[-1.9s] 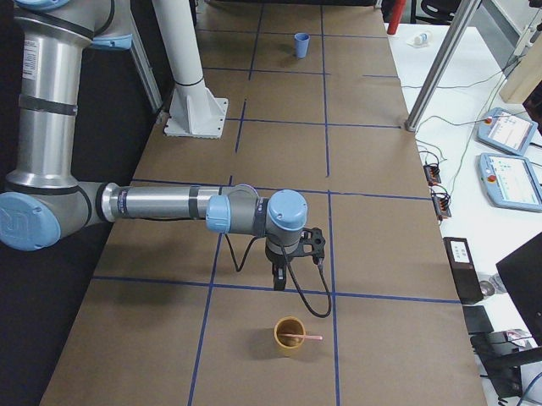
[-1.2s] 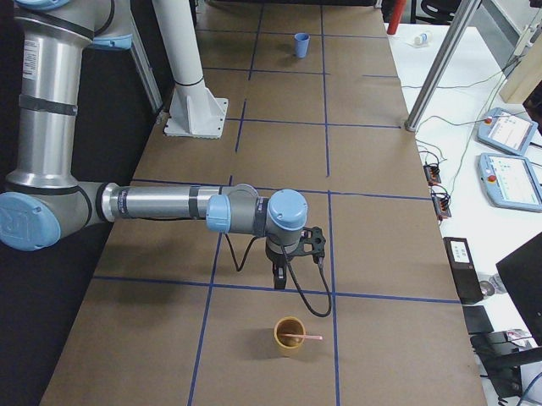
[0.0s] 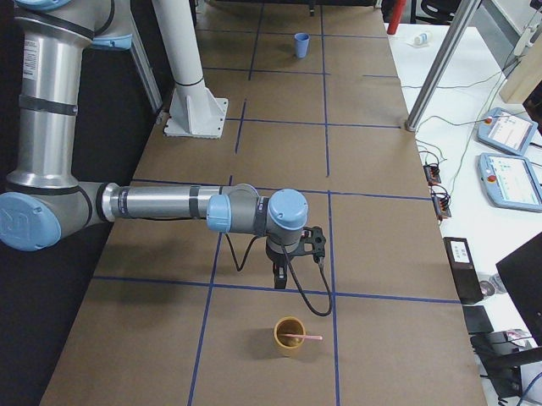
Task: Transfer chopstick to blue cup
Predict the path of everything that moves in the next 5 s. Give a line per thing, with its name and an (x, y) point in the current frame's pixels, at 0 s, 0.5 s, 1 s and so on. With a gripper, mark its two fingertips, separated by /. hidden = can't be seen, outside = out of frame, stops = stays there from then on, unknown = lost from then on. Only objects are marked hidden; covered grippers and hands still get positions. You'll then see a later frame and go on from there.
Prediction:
blue cup: (302, 45) (302, 45) (302, 45) (302, 45) (302, 45) (303, 46) (310, 49) (308, 70) (302, 95) (300, 102) (297, 109)
robot's left gripper: (311, 14)/(310, 21) (305, 29)/(304, 36) (301, 35)/(300, 42) (300, 38)/(299, 44) (301, 43)/(301, 44) (302, 43)/(302, 44) (310, 47)/(311, 47) (307, 73)/(307, 73) (302, 96)/(302, 96) (298, 106)/(298, 107) (297, 107)/(297, 108)

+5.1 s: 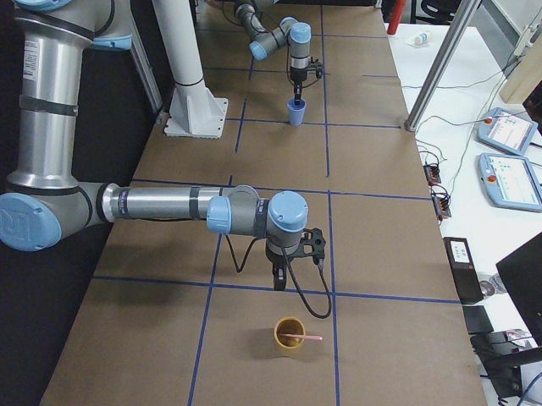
robot's left gripper: (297, 107)/(297, 109) (299, 100)/(299, 108) (313, 72)/(311, 81) (327, 32)/(324, 39) (318, 1)/(316, 7) outside/(304, 5) stops
robot's right gripper: (277, 254)/(278, 283) (277, 253)/(278, 283) (282, 244)/(283, 274) (284, 243)/(286, 272) (284, 251)/(286, 281) (286, 259)/(286, 289) (306, 300)/(299, 332) (316, 328)/(306, 360) (316, 339)/(312, 355) (313, 336)/(310, 345) (316, 335)/(315, 339)

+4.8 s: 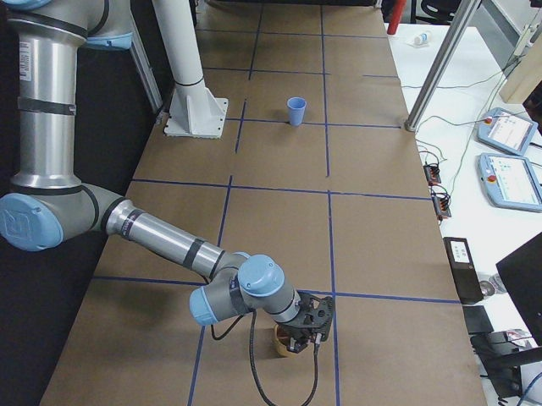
pink chopstick: (302, 337) (303, 331) (305, 323) (314, 282) (321, 221) (327, 159) (322, 128) (318, 90) (318, 85) (319, 88) (317, 92)
robot's right gripper: (313, 335)/(312, 341) (322, 331)/(321, 334) (321, 319)/(320, 323) (326, 279)/(326, 283) (338, 222)/(338, 225) (340, 153)/(340, 155) (329, 107)/(329, 109) (329, 80)/(329, 81) (327, 81)/(327, 82) (326, 88)/(325, 89) (323, 93)/(323, 94)

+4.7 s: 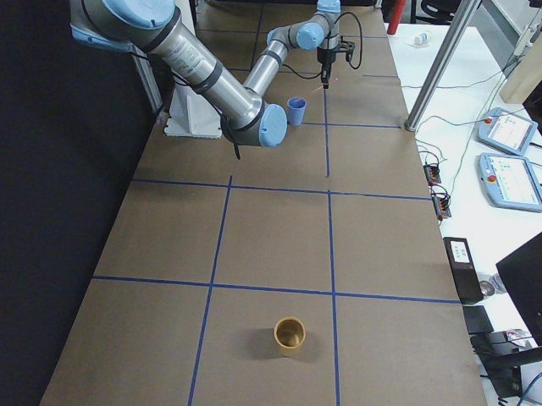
pink chopstick: (319, 89) (316, 94) (313, 99) stops
robot's right gripper: (325, 90)/(325, 91) (322, 94)/(322, 95) (321, 92)/(320, 97) (322, 85)/(319, 98) (328, 87)/(326, 100) (347, 108)/(349, 125) (346, 162)/(354, 183) (318, 227)/(328, 254) (288, 261)/(291, 292) stops

